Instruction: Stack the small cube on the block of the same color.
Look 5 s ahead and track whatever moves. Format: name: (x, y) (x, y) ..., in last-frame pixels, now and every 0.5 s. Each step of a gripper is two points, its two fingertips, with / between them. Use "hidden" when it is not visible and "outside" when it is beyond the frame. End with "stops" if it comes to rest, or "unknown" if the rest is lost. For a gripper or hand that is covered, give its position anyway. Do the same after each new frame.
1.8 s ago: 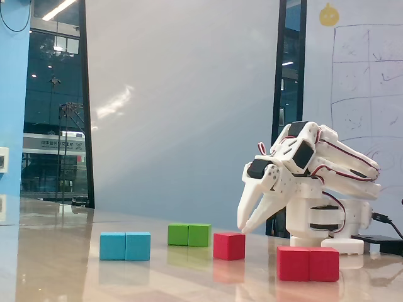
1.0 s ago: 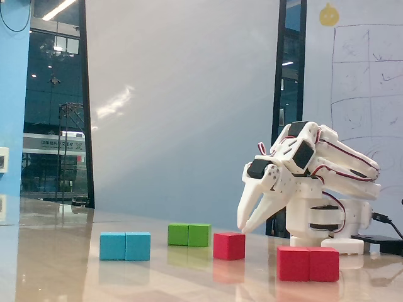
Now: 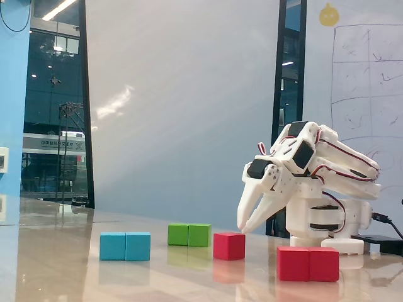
gripper: (244, 231)/(244, 231) (244, 231)/(244, 231) (233, 179)/(233, 179) (203, 167)/(203, 167) (227, 193)/(227, 193) (234, 212)/(227, 213) (240, 213)/(220, 216) (245, 231)/(225, 235) (238, 236)/(217, 238) (241, 246)/(219, 248) (230, 245)/(206, 245)

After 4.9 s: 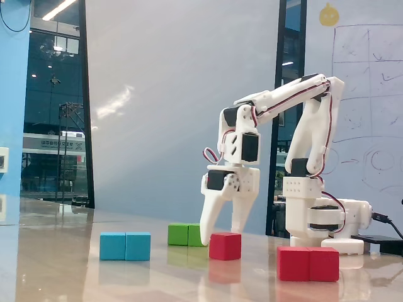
small red cube: (225, 246) (226, 246) (227, 246) (228, 245) (225, 239) (222, 214) (251, 198) (275, 180) (295, 160) (295, 184) (302, 209)
gripper: (232, 245)/(208, 246) (238, 251)/(214, 253) (238, 253)/(217, 254) (237, 253)/(222, 254) (233, 249)/(218, 248) (222, 222)/(208, 216) (247, 207)/(239, 197) (290, 186)/(291, 173) (298, 175)/(300, 162) (298, 202)/(299, 195) (310, 221)/(314, 219)

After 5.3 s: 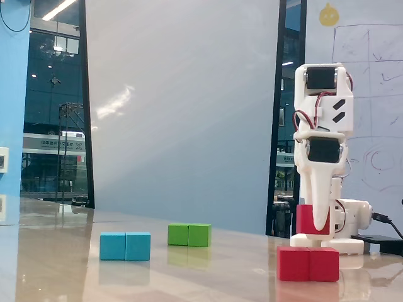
small red cube: (313, 220) (311, 226) (308, 227) (306, 227) (306, 229) (302, 233) stops
gripper: (315, 230)/(319, 229) (315, 237)/(319, 237) (309, 236)/(312, 236) (309, 236)/(312, 236) (309, 236)/(312, 236) (305, 242)/(308, 243) (303, 242)/(307, 243) (303, 242)/(308, 243) (303, 242)/(309, 243) (296, 241)/(301, 243) (291, 240)/(295, 242)

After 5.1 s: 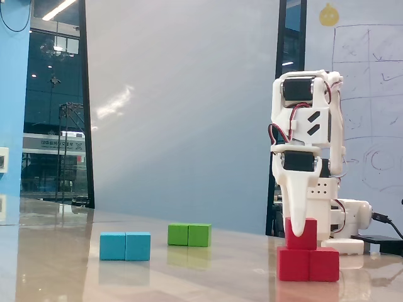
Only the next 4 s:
gripper: (291, 238)/(296, 240) (287, 224)/(289, 233) (237, 178)/(206, 150) (223, 172)/(193, 150) (235, 187)/(234, 186) (241, 202)/(241, 202) (242, 217)/(242, 217) (246, 229)/(246, 229) (246, 229)/(246, 229)

